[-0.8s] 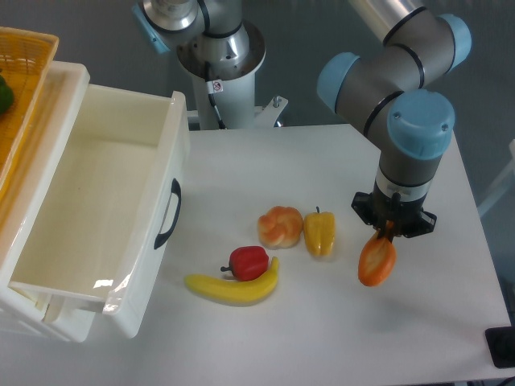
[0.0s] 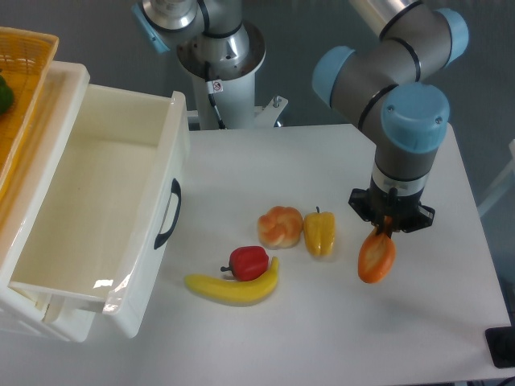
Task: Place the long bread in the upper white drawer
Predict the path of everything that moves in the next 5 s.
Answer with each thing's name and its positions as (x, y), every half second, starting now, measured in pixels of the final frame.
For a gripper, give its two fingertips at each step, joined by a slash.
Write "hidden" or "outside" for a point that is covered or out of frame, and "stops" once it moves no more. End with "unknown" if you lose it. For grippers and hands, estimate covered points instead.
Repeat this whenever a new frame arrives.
long bread loaf: (387, 209) (336, 208) (278, 202) (205, 166) (163, 177) (121, 188) (124, 229) stops
gripper: (390, 236)/(389, 236) (347, 225)/(345, 224) (270, 224)/(269, 223) (201, 183)/(200, 183) (135, 181)/(132, 181) (129, 206)/(111, 203) (146, 205)/(92, 194) (147, 193)/(92, 181) (270, 150)/(212, 148) (365, 195)/(312, 190) (396, 244)/(349, 227)

